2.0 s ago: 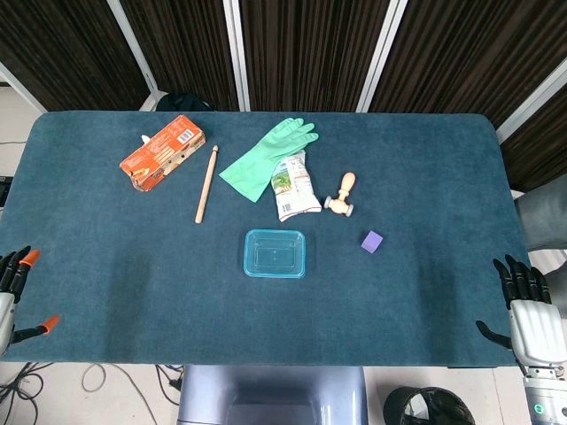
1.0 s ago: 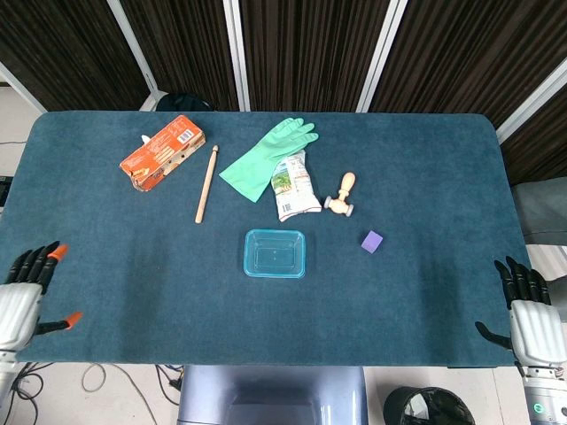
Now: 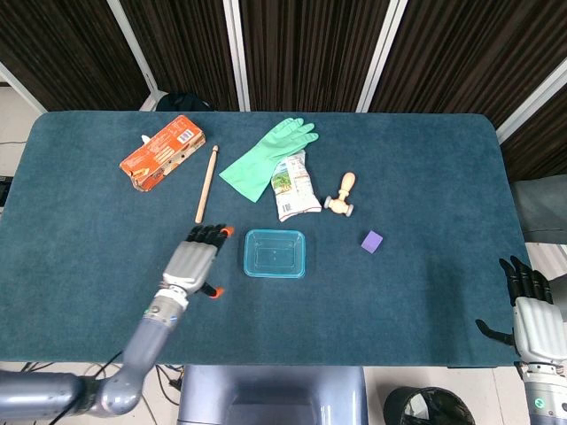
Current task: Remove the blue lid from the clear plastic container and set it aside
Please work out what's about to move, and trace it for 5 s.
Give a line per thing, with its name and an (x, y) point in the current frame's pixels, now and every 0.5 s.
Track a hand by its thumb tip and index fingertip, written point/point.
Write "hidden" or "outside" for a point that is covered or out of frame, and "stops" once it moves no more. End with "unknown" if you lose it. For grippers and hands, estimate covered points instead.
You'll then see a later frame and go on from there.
blue plastic lid: (275, 253) (275, 253) (277, 254) (281, 251) (280, 248) (280, 248) (290, 250) (290, 259) (292, 258) (295, 261) (297, 265)
clear plastic container: (275, 254) (275, 254) (277, 255) (281, 252) (280, 249) (280, 249) (290, 251) (290, 259) (292, 259) (295, 262) (297, 265)
left robot hand: (222, 290)/(233, 229) (250, 283)/(258, 223) (265, 282)/(270, 221) (273, 281)/(276, 221) (270, 280)/(274, 220) (272, 280)/(274, 220) (283, 278)/(291, 222) (272, 282)/(298, 230) (274, 281)/(299, 228) (277, 283)/(302, 231) (280, 287)/(304, 236)
right robot hand: (477, 321)/(501, 259) (478, 319)/(503, 259) (478, 318)/(504, 258) (478, 318)/(505, 258) (477, 319)/(503, 259) (477, 319)/(503, 259) (476, 321)/(502, 259) (475, 320)/(499, 258) (440, 311)/(457, 250) (400, 305)/(411, 245) (370, 305)/(378, 246)

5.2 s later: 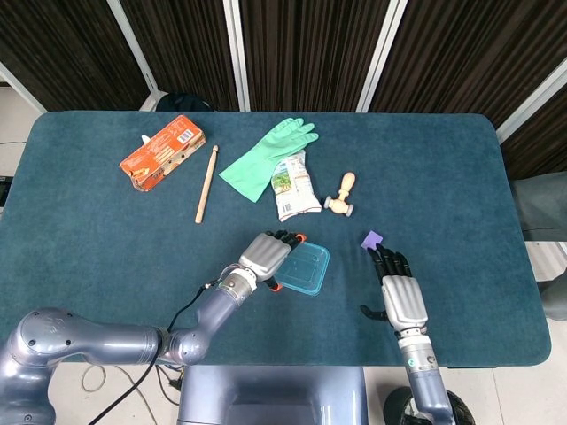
blue plastic lid: (298, 266) (300, 268) (304, 271) stops
clear plastic container: (298, 267) (300, 269) (304, 272) stops
right robot hand: (361, 306)/(369, 248) (342, 306)/(351, 248) (330, 304)/(340, 246) (325, 305)/(336, 247) (323, 305)/(335, 247) (321, 304)/(335, 245) (319, 301)/(335, 242) (318, 298)/(336, 238) stops

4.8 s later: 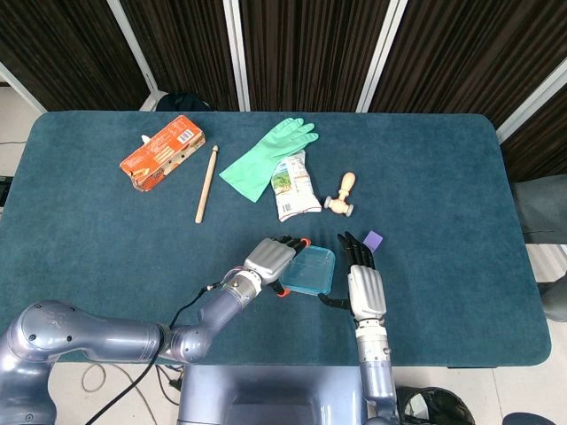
blue plastic lid: (305, 269) (307, 271) (306, 271) (306, 271) (304, 267) (303, 265) (304, 265) (305, 262) (303, 260) (313, 254) (319, 249)
clear plastic container: (305, 271) (307, 273) (306, 273) (306, 273) (304, 270) (302, 269) (301, 268) (300, 266) (294, 267) (284, 265) (282, 265)
left robot hand: (287, 292)/(310, 241) (289, 296)/(312, 243) (288, 296)/(312, 244) (287, 296)/(312, 245) (286, 293)/(310, 242) (283, 291)/(308, 240) (282, 290)/(308, 238) (282, 287)/(307, 235) (275, 288)/(302, 234) (269, 281)/(295, 226) (268, 277)/(293, 220)
right robot hand: (319, 295)/(338, 235) (315, 296)/(334, 236) (314, 296)/(322, 258) (311, 295)/(318, 269) (309, 293)/(318, 271) (311, 290)/(319, 268) (314, 289)/(320, 265) (321, 285)/(324, 265) (324, 283)/(327, 265) (326, 275)/(329, 265) (327, 268)/(331, 260)

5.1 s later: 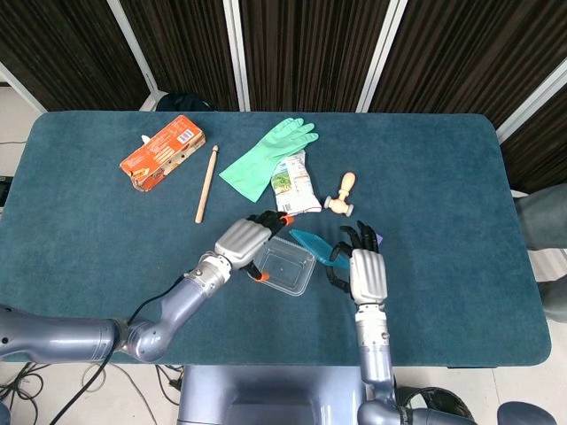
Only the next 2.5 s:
blue plastic lid: (320, 248) (345, 236) (387, 245) (406, 262) (407, 277) (406, 282)
left robot hand: (268, 276)/(293, 219) (257, 267)/(276, 205) (220, 257)/(233, 191) (186, 259)/(193, 189) (148, 276)/(152, 204) (88, 311)/(84, 240)
right robot hand: (328, 267)/(331, 259) (350, 254)/(354, 248) (392, 262)/(396, 256) (411, 284)/(419, 250) (437, 305)/(448, 251) (466, 325)/(475, 266)

